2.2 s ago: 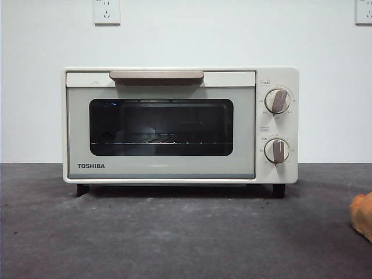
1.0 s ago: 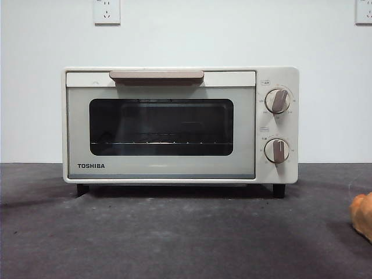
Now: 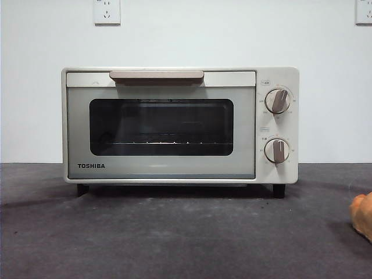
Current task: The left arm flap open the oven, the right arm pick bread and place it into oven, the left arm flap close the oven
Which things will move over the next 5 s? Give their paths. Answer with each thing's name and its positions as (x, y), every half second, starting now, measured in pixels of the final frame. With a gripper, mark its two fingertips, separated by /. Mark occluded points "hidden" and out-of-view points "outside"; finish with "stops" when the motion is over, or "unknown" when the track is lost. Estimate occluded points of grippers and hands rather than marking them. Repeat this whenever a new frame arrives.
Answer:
golden bread roll: (365, 216) (365, 216) (365, 216) (365, 216) (365, 216) (365, 216) (365, 216) (363, 195) (362, 94) (366, 1) hidden
right black gripper: outside outside outside outside (368, 107)/(371, 111) (366, 189)/(371, 194) (359, 218)/(371, 224) (371, 198)/(371, 202) (371, 127)/(371, 131) outside outside

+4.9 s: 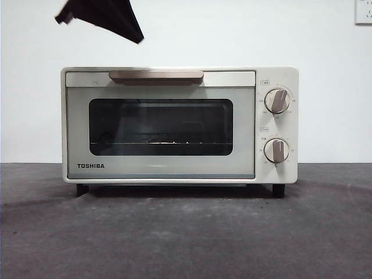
oven door with glass window: (161, 125) (161, 125) (161, 125) (161, 125) (160, 126) (158, 128) (156, 141) (154, 155) (153, 172) (153, 191) (153, 191)
left black gripper: (138, 43)/(143, 38) (142, 71)/(147, 67) (142, 72)/(147, 68) (144, 73)/(150, 69) (147, 76)/(152, 71) (128, 86)/(133, 81) (108, 117)/(113, 111) (107, 149)/(113, 142) (100, 147)/(106, 140) (91, 95)/(98, 88) outside

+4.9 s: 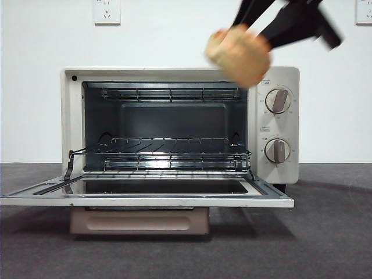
golden bread roll: (239, 55) (202, 118) (203, 126) (198, 132) (196, 134) (196, 134) (196, 134) (197, 134) (198, 127) (197, 126) (197, 130)
oven door with glass window: (153, 191) (153, 191) (153, 191) (153, 191) (153, 191) (153, 191) (153, 191) (154, 188) (156, 159) (160, 125) (162, 125)
left black gripper: outside outside outside outside outside outside (0, 216)/(2, 213) (5, 222)/(9, 217) (30, 182)/(35, 177) (69, 107)/(71, 103) (70, 82)/(72, 78)
right black gripper: (231, 36)/(253, 50) (200, 101)/(216, 110) (194, 109)/(221, 125) (211, 66)/(255, 92) outside outside outside outside outside outside outside

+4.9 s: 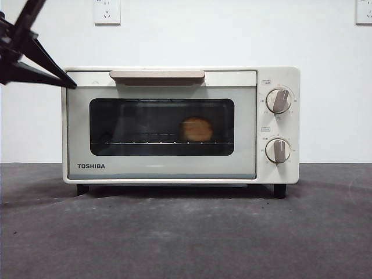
left black gripper: (74, 88)/(76, 85) (41, 38)/(45, 33) outside outside outside outside outside outside outside outside outside

